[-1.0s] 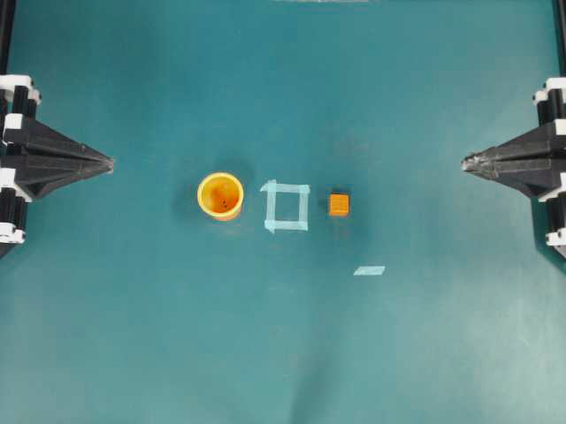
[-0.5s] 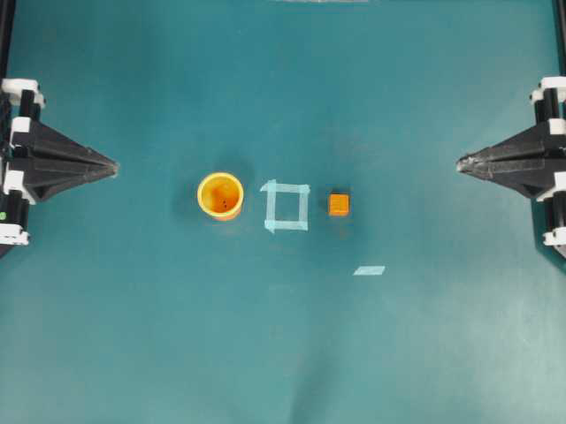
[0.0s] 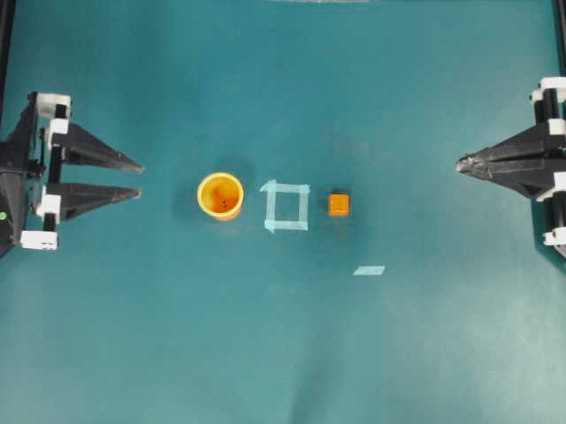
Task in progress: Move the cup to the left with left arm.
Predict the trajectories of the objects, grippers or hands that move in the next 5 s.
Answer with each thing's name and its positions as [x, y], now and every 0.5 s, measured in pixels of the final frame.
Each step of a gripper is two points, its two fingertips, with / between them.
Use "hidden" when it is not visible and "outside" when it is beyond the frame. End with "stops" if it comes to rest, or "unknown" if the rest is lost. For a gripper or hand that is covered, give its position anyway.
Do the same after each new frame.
orange cup: [220, 196] [220, 196] [220, 196] [220, 196] [220, 196] [220, 196] [217, 197] [212, 199] [207, 200] [182, 203] [156, 205]
left gripper: [144, 169]/[141, 193] [158, 172]/[154, 213] [174, 173]/[173, 215] [191, 173]/[191, 217] [207, 174]/[209, 220] [220, 175]/[224, 223] [224, 177]/[228, 225] [218, 178]/[223, 225] [213, 180]/[219, 226] [188, 182]/[193, 228] [163, 184]/[167, 230]

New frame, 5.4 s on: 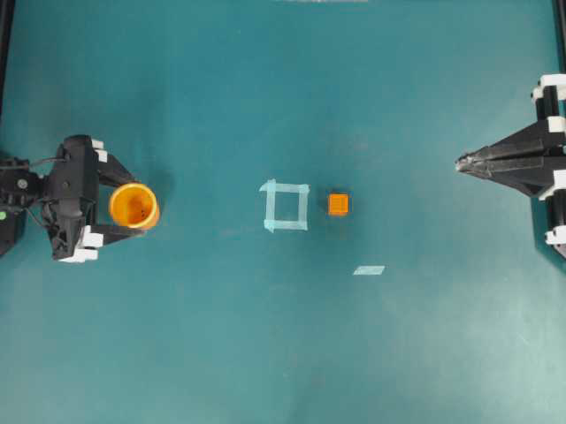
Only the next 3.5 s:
orange cup: [134, 207] [120, 205] [107, 203] [103, 204] stops
left gripper: [141, 185]/[146, 231] [127, 183]/[131, 230] [114, 181]/[118, 230] [109, 181]/[114, 230] stops

